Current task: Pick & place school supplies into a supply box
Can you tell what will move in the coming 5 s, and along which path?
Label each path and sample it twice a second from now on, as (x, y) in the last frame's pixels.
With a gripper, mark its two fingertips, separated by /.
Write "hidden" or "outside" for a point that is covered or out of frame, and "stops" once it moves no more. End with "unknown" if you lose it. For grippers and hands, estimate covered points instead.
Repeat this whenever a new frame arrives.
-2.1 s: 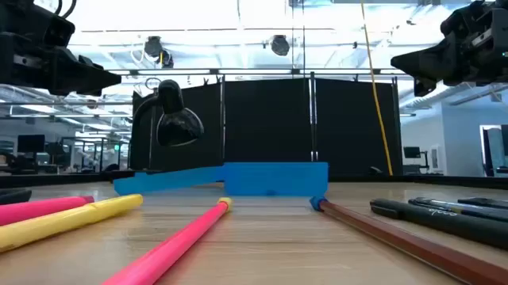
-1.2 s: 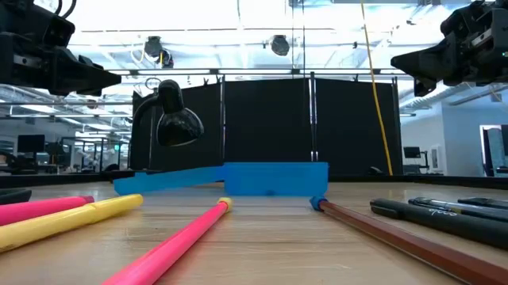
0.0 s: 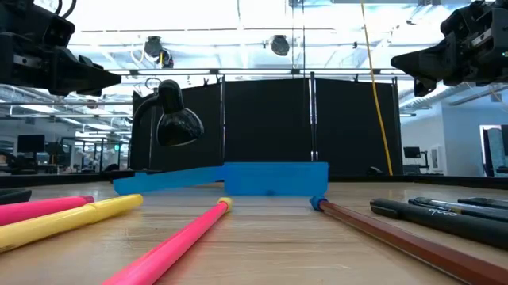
robot's left gripper: (120, 77)/(116, 77) (120, 77)/(116, 77) (120, 78)/(116, 77) (120, 78)/(116, 77) (120, 75)/(117, 74) (122, 74)/(119, 70) (131, 54)/(130, 48) (96, 62)/(100, 59) outside outside/(4, 134) outside

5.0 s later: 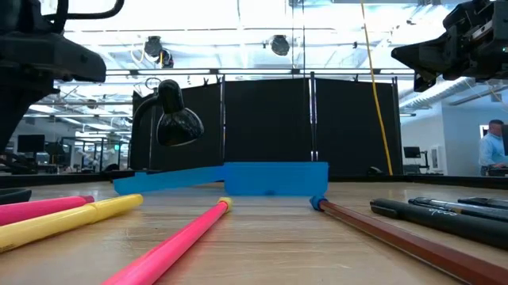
black-handled scissors: (8, 196) (8, 196) (8, 196) (9, 196) (6, 196) (29, 167) (90, 119) (189, 103) (255, 111) (262, 154) (257, 161)
blue plastic supply box: (237, 179) (237, 179) (237, 179) (237, 179) (237, 179) (237, 179) (237, 179) (237, 179) (236, 179) (233, 179) (224, 179)
robot's left gripper: outside outside outside outside outside (36, 171)/(40, 171) (125, 93)/(126, 92) (220, 64)/(221, 64) (262, 100)/(263, 99) (268, 149)/(270, 148) (270, 173)/(271, 173)

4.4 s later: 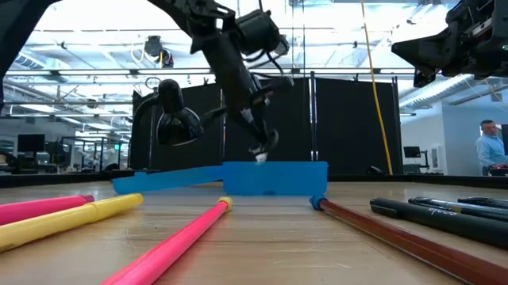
black-handled scissors: (263, 152) (258, 160) (254, 168) hidden hidden hidden hidden hidden hidden hidden hidden
blue plastic supply box: (235, 179) (225, 179) (216, 179) (216, 179) (216, 179) (217, 179) (222, 179) stops
robot's left gripper: (268, 144)/(269, 143) (270, 166)/(272, 165) (270, 181)/(273, 181) (282, 136)/(284, 134) (291, 105)/(291, 105) (287, 155)/(287, 155) (295, 177)/(296, 177) (303, 155)/(303, 155) outside (166, 22)/(166, 22) (144, 23)/(144, 23)
robot's right gripper: (392, 53)/(392, 53) (392, 52)/(392, 52) (392, 54)/(392, 54) (391, 58)/(391, 58) (391, 63)/(391, 63) (391, 65)/(391, 65) (391, 65)/(391, 65) (390, 69)/(390, 69) (390, 69)/(390, 69) (389, 57)/(389, 57) (389, 53)/(389, 53)

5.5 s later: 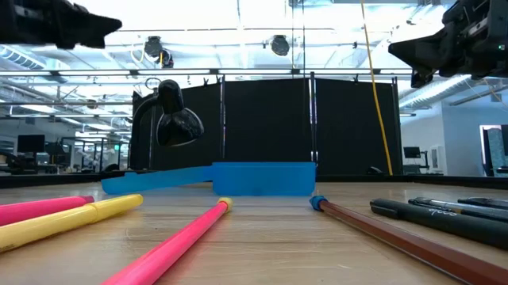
slim dark pen: (492, 204) (492, 204) (492, 204) (492, 204) (492, 204) (486, 205) (479, 205) (478, 204) (468, 197) (421, 150) (333, 84)
translucent black pen: (467, 210) (467, 210) (467, 210) (467, 210) (467, 210) (463, 210) (455, 210) stops
black pen with white logo: (446, 221) (446, 221) (446, 221) (446, 221) (446, 221) (444, 221) (438, 221) stops
robot's left gripper: (121, 23)/(121, 23) (129, 62)/(128, 62) (130, 56)/(128, 56) (129, 63)/(128, 63) (130, 60)/(128, 59) (130, 59)/(128, 58) (130, 59)/(128, 59) (130, 60)/(128, 59) (130, 60)/(128, 59) (130, 59)/(128, 59) (131, 51)/(129, 50)
robot's right gripper: (389, 53)/(389, 53) (374, 38)/(374, 38) (361, 13)/(361, 13) outside outside outside outside outside outside (462, 143)/(463, 145) (304, 61)/(305, 64)

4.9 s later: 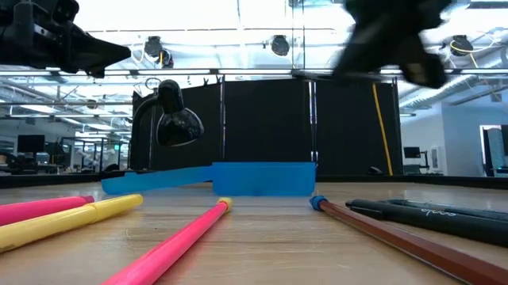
slim dark pen: (343, 77) (292, 114) (263, 146) (264, 161) hidden hidden hidden hidden hidden hidden hidden
robot's left gripper: (131, 52)/(129, 51) (133, 55)/(131, 55) (133, 58)/(132, 57) (134, 56)/(133, 55) (134, 56)/(133, 55) (134, 57)/(132, 56) (134, 56)/(132, 56) (135, 52)/(134, 51) (135, 70)/(134, 69) (133, 83)/(133, 82) (123, 100)/(123, 100)
robot's right gripper: (339, 65)/(340, 67) (275, 96)/(276, 98) (251, 140)/(253, 141) (271, 158)/(273, 159) (279, 164)/(282, 166) (273, 159)/(282, 164) (274, 55)/(282, 66) (341, 52)/(342, 52) (364, 55)/(364, 55) (378, 58)/(378, 58) (375, 62)/(375, 62)

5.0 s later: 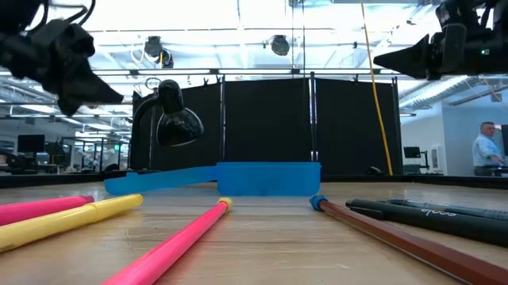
pink highlighter: (38, 209) (38, 209) (38, 209) (38, 209) (38, 209) (38, 209) (40, 208) (127, 56) (227, 70) (267, 130) (258, 155)
robot's left gripper: (123, 100)/(123, 100) (58, 88)/(58, 88) outside/(1, 3) outside outside outside outside (96, 60)/(101, 58) (245, 62)/(248, 61) (262, 144)/(265, 144) (259, 161)/(261, 161)
robot's right gripper: (375, 62)/(375, 62) (376, 63)/(376, 63) (387, 50)/(387, 50) (415, 30)/(415, 30) (415, 32)/(415, 32) (415, 34)/(415, 34) (415, 37)/(415, 37) (415, 40)/(415, 40) (415, 35)/(415, 35) (415, 35)/(415, 35) (416, 43)/(416, 43)

